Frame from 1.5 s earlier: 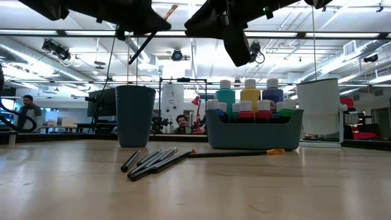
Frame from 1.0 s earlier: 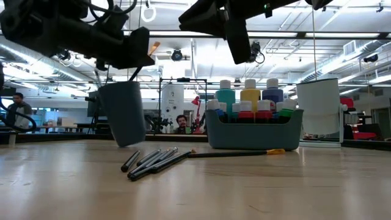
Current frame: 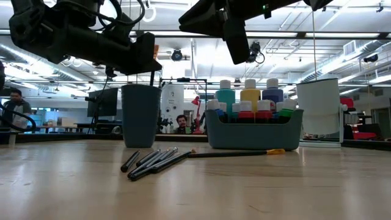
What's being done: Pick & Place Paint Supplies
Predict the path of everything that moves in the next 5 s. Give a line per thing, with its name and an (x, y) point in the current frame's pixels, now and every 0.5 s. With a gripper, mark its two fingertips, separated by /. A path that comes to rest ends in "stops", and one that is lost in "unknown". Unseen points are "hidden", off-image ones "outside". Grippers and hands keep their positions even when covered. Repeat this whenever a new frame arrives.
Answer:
black paintbrush with orange bristles: (153, 78) (152, 88) (151, 98) (150, 102) stops
black paintbrush with golden bristles: (236, 153) (236, 153) (236, 153) (236, 153) (236, 153) (236, 153) (236, 153) (235, 150) (230, 135) (211, 89) (181, 26)
black paintbrush with golden bristles: (162, 164) (162, 164) (162, 164) (162, 164) (162, 164) (162, 165) (160, 165) (161, 166) (169, 166) stops
robot's left gripper: (158, 68)/(161, 67) (157, 71)/(161, 70) (166, 48)/(172, 44) (181, 15)/(187, 11) (178, 3)/outside (179, 1)/outside (179, 1)/outside (179, 1)/outside (179, 1)/outside (189, 2)/outside (199, 7)/outside
robot's right gripper: (180, 28)/(180, 22) (180, 28)/(180, 22) (175, 21)/(174, 14) (175, 21)/(174, 18) (252, 115)/(246, 112) (281, 149)/(275, 146) (279, 151)/(274, 148) (287, 157)/(281, 154) (285, 154)/(285, 153) (261, 101)/(261, 101) (214, 23)/(214, 23)

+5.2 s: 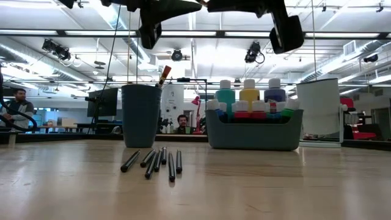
black paintbrush with golden bristles: (169, 1) (170, 2) (171, 4) (169, 10) (167, 21) (163, 20) (158, 17) (156, 16) (156, 16) (156, 20) (155, 22)
robot's left gripper: (200, 7)/outside (195, 20)/(196, 2) (195, 20)/(197, 2) (195, 24)/(195, 21) (191, 10)/(192, 8) outside outside outside outside outside outside
robot's right gripper: (208, 9)/(208, 9) (209, 11)/(209, 11) (204, 20)/(204, 20) (200, 14)/(199, 10) (219, 21)/(219, 18) (246, 31)/(246, 31) (254, 30)/(254, 30) (253, 16)/(253, 16) stops

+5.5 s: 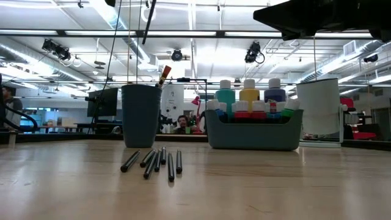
black paintbrush with golden bristles: (152, 11) (146, 29) (140, 60) (136, 72) (134, 82) (141, 109) stops
robot's left gripper: outside (155, 9)/(156, 8) (142, 49)/(143, 49) (141, 60)/(142, 59) (139, 70)/(140, 70) (138, 73)/(140, 72) (144, 55)/(146, 52) (131, 21)/(133, 17) (97, 10)/(95, 3) (96, 22)/(94, 15) (95, 22)/(92, 16)
robot's right gripper: (253, 16)/(252, 17) (252, 6)/(252, 6) outside outside outside outside outside outside outside outside outside

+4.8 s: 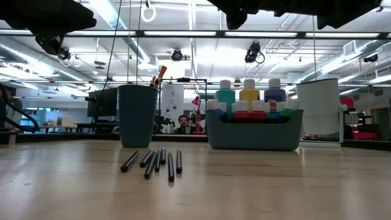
black paintbrush: (179, 161) (179, 161) (179, 161) (179, 161) (179, 161) (179, 161) (179, 161) (179, 161) (179, 161) (185, 161) (193, 161)
robot's left gripper: (95, 22)/(92, 15) (95, 22)/(92, 16) (95, 22)/(92, 16) (95, 23)/(92, 16) (94, 27)/(91, 20) (93, 30)/(91, 23) stops
robot's right gripper: outside outside outside outside (174, 48)/(166, 50) (186, 94)/(177, 93) (176, 139)/(167, 132) (181, 138)/(169, 132) (165, 142)/(155, 136) (173, 155)/(165, 149) (195, 153)/(184, 149)

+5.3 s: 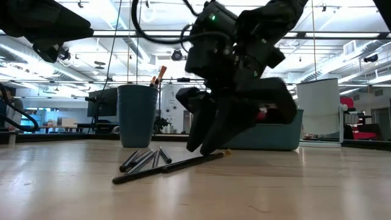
black paintbrush with golden bristles: (169, 167) (173, 167) (173, 167) (173, 167) (173, 167) (165, 162) (154, 143) (141, 107) (110, 36) (113, 11) (130, 3)
black paintbrush: (129, 161) (124, 161) (128, 161) (129, 161) (129, 161) (122, 160) (88, 156) (48, 150) (28, 147) (14, 145) (7, 144)
black paintbrush: (143, 158) (143, 158) (143, 158) (143, 158) (143, 158) (136, 157) (119, 154) (104, 151) (97, 149) stops
black paintbrush: (142, 163) (142, 163) (142, 163) (142, 163) (142, 163) (134, 162) (112, 158) (94, 153) stops
black paintbrush with dark bristles: (165, 155) (165, 155) (165, 155) (165, 155) (165, 155) (159, 155) (146, 155) (137, 155) stops
black paintbrush: (197, 161) (199, 161) (199, 161) (199, 161) (199, 161) (169, 161) (131, 160) (119, 159) stops
robot's left gripper: (92, 32)/(89, 25) (94, 30)/(92, 24) (94, 30)/(92, 24) (100, 34)/(99, 28) (103, 36)/(101, 29) (103, 35)/(101, 29) (103, 36)/(101, 30) (103, 33)/(102, 27) (107, 33)/(106, 26) (112, 36)/(110, 28) (112, 39)/(110, 25)
robot's right gripper: (203, 152)/(190, 149) (214, 109)/(202, 106) (267, 151)/(249, 147) (242, 145)/(227, 139) (239, 147)/(226, 144) (243, 159)/(234, 157) (242, 157)/(241, 156) (221, 108)/(221, 108) (181, 55)/(181, 55) (169, 39)/(169, 39) (159, 25)/(159, 25)

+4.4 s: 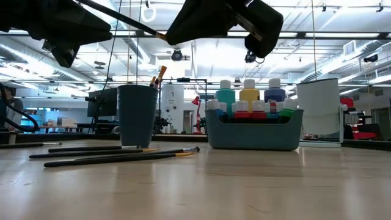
black paintbrush with golden bristles: (110, 13) (127, 5) hidden hidden hidden (126, 1) (112, 1) (90, 23) (97, 31) (104, 20) (120, 22)
black paintbrush: (15, 145) (9, 145) (6, 144) stops
robot's left gripper: (111, 35)/(110, 28) (112, 38)/(110, 25) (112, 38)/(110, 23) (124, 33)/(122, 16) (122, 7)/outside (124, 9)/outside (127, 12)/outside (126, 9)/(125, 6) (128, 12)/(127, 9) outside outside
robot's right gripper: (170, 40)/(170, 40) (165, 35)/(165, 35) outside outside outside (136, 5)/(136, 5) (137, 8)/(137, 8) (136, 6)/(135, 2) (140, 8)/(139, 3) outside (200, 4)/(201, 4)

